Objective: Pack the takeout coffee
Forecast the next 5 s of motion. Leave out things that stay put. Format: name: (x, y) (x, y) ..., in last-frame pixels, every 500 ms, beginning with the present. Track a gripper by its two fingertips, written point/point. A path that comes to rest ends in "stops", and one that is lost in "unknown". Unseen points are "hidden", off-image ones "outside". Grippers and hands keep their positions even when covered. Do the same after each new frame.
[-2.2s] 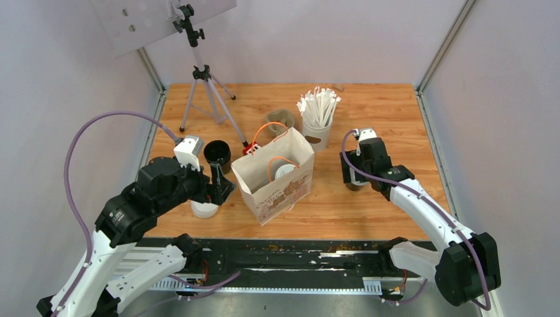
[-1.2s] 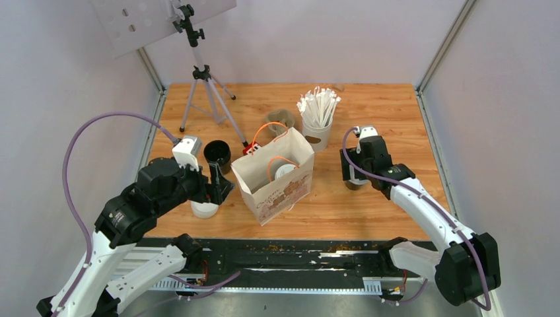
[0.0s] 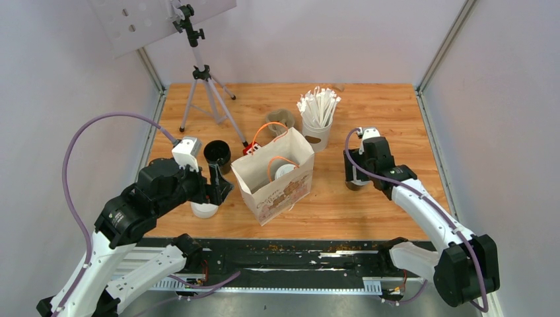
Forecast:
robot's left gripper: (208, 180)/(232, 184) (207, 177)/(232, 181) (208, 177)/(232, 182) (210, 177)/(234, 182) (210, 177)/(234, 181) (212, 176)/(236, 180) (212, 178)/(236, 181) (210, 179)/(233, 176) (203, 183)/(225, 177) (201, 182)/(224, 176) (205, 182)/(227, 173)

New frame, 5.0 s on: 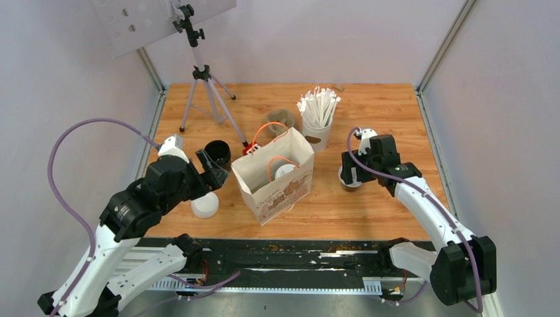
robot's left gripper: (205, 182)/(227, 173) (203, 181)/(225, 172) (203, 179)/(226, 172) (203, 179)/(227, 172) (204, 180)/(227, 173) (204, 180)/(228, 174) (209, 179)/(232, 173) (210, 177)/(233, 172) (210, 178)/(233, 173) (213, 177)/(233, 172) (225, 182)/(241, 176)

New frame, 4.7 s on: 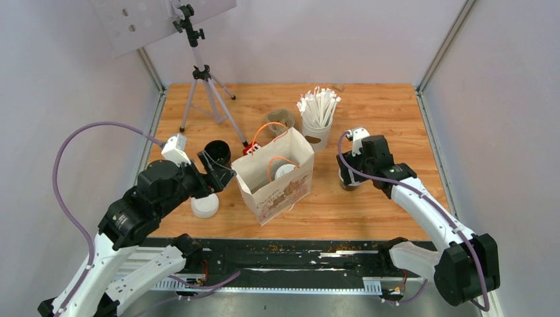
paper bag with orange handles: (274, 175) (274, 175) (273, 177) (279, 179) (296, 183) (300, 186) (297, 186) (298, 184) (297, 184) (294, 188) (291, 192)
dark coffee cup with white lid: (351, 178) (353, 174) (355, 165) (355, 144) (356, 149) (338, 155) (326, 159) (310, 168) (298, 178) (293, 190) (286, 197)
white-lidded cup: (285, 175) (285, 175) (284, 177) (289, 182) (304, 187) (310, 190) (311, 190) hidden hidden hidden hidden
robot's left gripper: (215, 177)/(234, 171) (230, 183)/(245, 177) (240, 181)/(242, 181) (247, 183)/(248, 183) (268, 180)/(268, 180) (264, 170)/(271, 177) (252, 167)/(263, 172) (257, 169)/(258, 170) (264, 161)/(267, 163) (248, 175)/(258, 181) (252, 183)/(259, 187)
robot's right gripper: (343, 174)/(363, 167) (346, 171)/(367, 165) (350, 164)/(372, 157) (353, 147)/(376, 136) (356, 154)/(376, 136) (343, 160)/(358, 140) (331, 164)/(343, 145) (304, 176)/(314, 154) (297, 191)/(305, 166) (294, 205)/(301, 179) (285, 211)/(291, 185)

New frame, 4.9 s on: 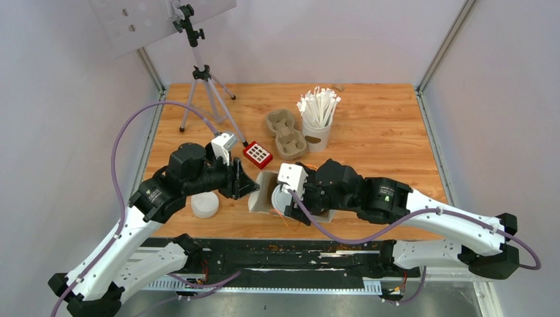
dark coffee cup with white lid: (286, 197) (285, 194) (283, 192) (281, 190) (280, 188) (281, 190) (282, 190) (281, 189) stops
robot's left gripper: (251, 182)/(259, 186) (259, 183)/(259, 183) (260, 182)/(260, 182) (258, 180)/(258, 180) (251, 182)/(257, 186) (247, 188)/(258, 194) (255, 191)/(257, 192) (258, 196)/(258, 196) stops
robot's right gripper: (286, 211)/(292, 184) (284, 204)/(291, 178) (283, 199)/(288, 172) (281, 204)/(282, 179) (279, 203)/(281, 179) (281, 206)/(282, 182) (283, 205)/(284, 181) (281, 204)/(281, 180) (281, 205)/(278, 183) (282, 199)/(279, 177) (281, 198)/(278, 177)

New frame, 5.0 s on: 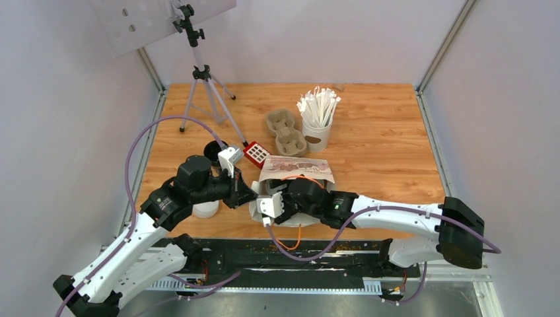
robot's right gripper: (280, 198)/(278, 177) (283, 196)/(282, 175) (283, 195)/(283, 172) (282, 193)/(283, 171) (282, 191)/(284, 170) (280, 190)/(283, 168) (280, 190)/(284, 166) (282, 193)/(285, 167) (284, 198)/(285, 172) (283, 197)/(285, 175) (283, 198)/(284, 176)

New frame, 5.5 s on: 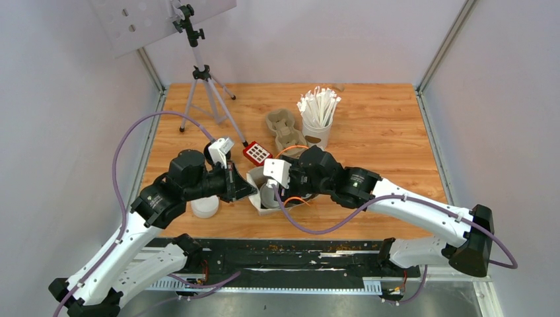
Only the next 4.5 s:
paper bag with orange handles: (285, 187) (284, 183) (281, 180) (276, 178) (275, 176) (276, 175) stops
white-lidded cup: hidden (303, 186) hidden hidden hidden (289, 173) stops
robot's left gripper: (256, 190)/(256, 190) (253, 187)/(253, 187) (248, 184)/(250, 184) (242, 179)/(251, 181) (229, 169)/(250, 173) (216, 167)/(240, 172) (205, 176)/(230, 182) (205, 181)/(229, 185) (205, 178)/(229, 179) (204, 175)/(228, 176)
robot's right gripper: (278, 191)/(281, 171) (277, 191)/(281, 171) (271, 178)/(277, 159) (269, 172)/(277, 153) (266, 150)/(281, 131) (294, 113)/(316, 99) (308, 118)/(324, 107) (311, 118)/(318, 111) (317, 109)/(317, 108) (325, 97)/(326, 96)

